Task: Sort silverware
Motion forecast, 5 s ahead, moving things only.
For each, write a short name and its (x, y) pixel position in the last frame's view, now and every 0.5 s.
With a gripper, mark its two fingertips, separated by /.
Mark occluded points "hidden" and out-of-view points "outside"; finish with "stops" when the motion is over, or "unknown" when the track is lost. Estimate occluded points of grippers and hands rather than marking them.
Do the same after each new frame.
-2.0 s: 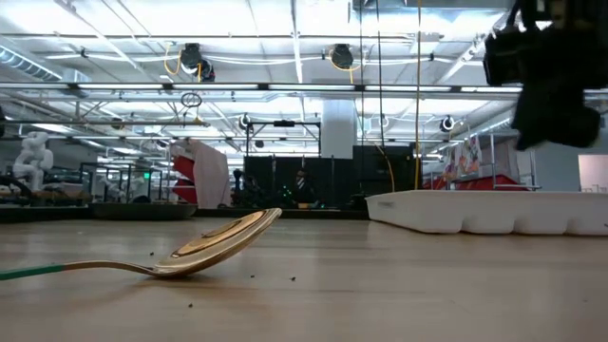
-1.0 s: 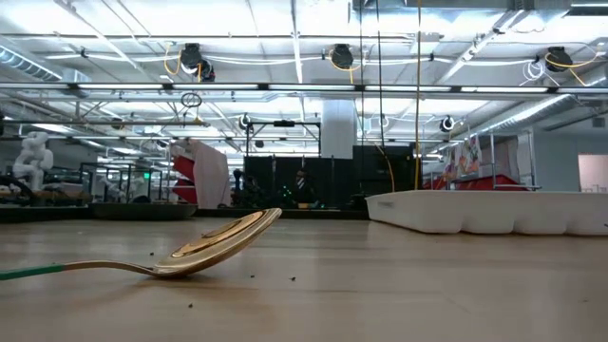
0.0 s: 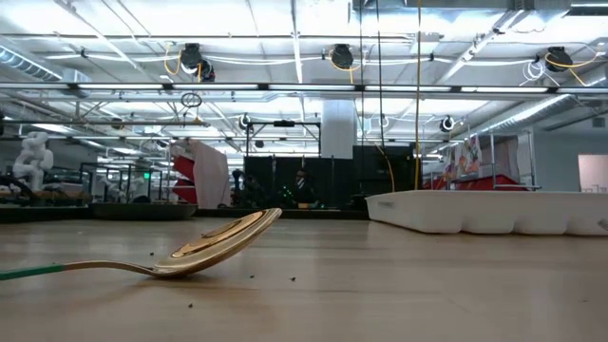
gold fork with green handle: (604, 225) (572, 105) (533, 115) (496, 90) (460, 40) (434, 10) (423, 10) (414, 10) (413, 10) (404, 16) (405, 21)
robot's left gripper: outside outside outside outside outside outside outside outside (401, 8)/outside (402, 2)/outside (398, 10)/(399, 7)
robot's right gripper: outside outside (509, 108)/(509, 108) (503, 115)/(503, 115) (453, 31)/(453, 31) (439, 12)/(439, 12) (419, 7)/(419, 7) (411, 9)/(411, 9) (411, 10)/(411, 10) (400, 17)/(400, 17) (400, 18)/(400, 18)

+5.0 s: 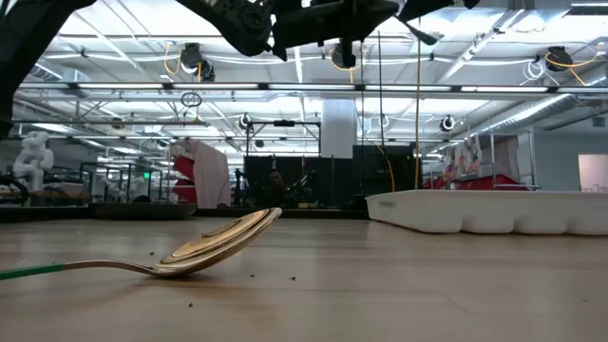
gold fork with green handle: (405, 21) (407, 29) (410, 38) (418, 50) (423, 65) (439, 97) (461, 137) (483, 166) (503, 187) hidden hidden
robot's left gripper: (398, 10)/(399, 7) (397, 27)/(397, 27) (416, 21)/(416, 21) (424, 25)/(424, 25) (406, 58)/(409, 56) (374, 45)/(377, 40) outside outside outside outside outside
robot's right gripper: (400, 18)/(400, 18) (411, 20)/(416, 22) outside (394, 3)/(394, 5) (408, 26)/(408, 26) (420, 62)/(420, 62) (460, 121)/(460, 121) (484, 150)/(484, 150) (511, 177)/(511, 177) (494, 196)/(494, 196) (480, 187)/(480, 187)

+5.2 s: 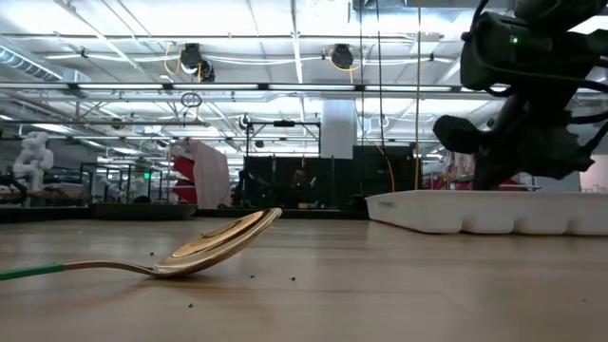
gold fork with green handle: hidden hidden hidden hidden hidden hidden hidden hidden (604, 247) (540, 169) (459, 89)
robot's right gripper: (478, 196)/(478, 196) (490, 209)/(490, 209) (506, 211)/(488, 206) (515, 123)/(492, 119) outside outside outside outside outside (546, 66)/(546, 66) (479, 41)/(479, 41)

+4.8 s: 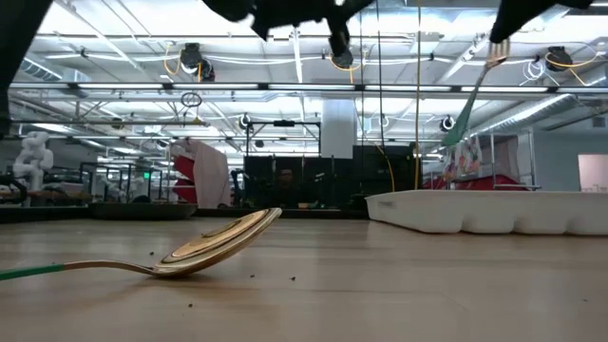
gold fork with green handle: (476, 91) (434, 85) (444, 101) (439, 94) (484, 121) (493, 128) (492, 149) (477, 158) (487, 182) hidden hidden
robot's left gripper: outside (419, 5)/outside outside outside outside outside outside outside outside outside outside
robot's right gripper: (496, 44)/(496, 44) (452, 38)/(452, 38) (444, 49)/(444, 49) (420, 54)/(420, 54) (475, 90)/(475, 90) (497, 90)/(497, 90) (487, 110)/(487, 110) (486, 130)/(486, 130) (496, 164)/(496, 164) (518, 188)/(517, 187) (549, 175)/(524, 165)

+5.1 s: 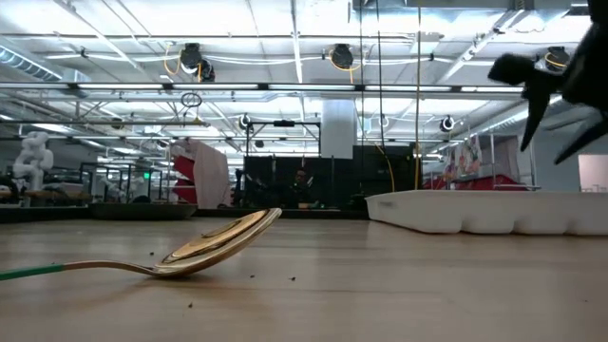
gold spoon with green handle: (141, 253) (141, 253) (141, 253) (141, 253) (141, 253) (141, 253) (141, 253) (141, 253) (131, 249) (321, 140) (370, 99)
robot's left gripper: outside outside (262, 30)/(258, 8) (269, 98)/(262, 75) (259, 159)/(246, 132) (257, 215)/(239, 186) (257, 255)/(238, 232) (236, 286)/(211, 268) (209, 294)/(207, 292) (366, 150)/(366, 149) (369, 88)/(369, 88)
robot's right gripper: (554, 165)/(525, 153) outside/(508, 6) outside outside outside outside outside outside outside outside outside

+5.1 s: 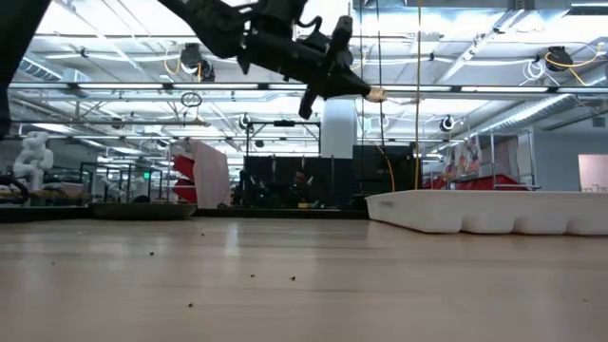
gold spoon with green handle: (372, 94) (397, 149) (400, 184) hidden hidden hidden hidden hidden hidden hidden hidden
robot's left gripper: (369, 89)/(369, 89) (391, 143)/(391, 143) (390, 185)/(390, 185) (386, 188)/(390, 185) (400, 117)/(403, 111) outside outside outside outside (180, 6)/outside (185, 78)/(182, 70)
robot's right gripper: outside outside outside outside outside outside outside outside outside outside (565, 66)/(556, 73)

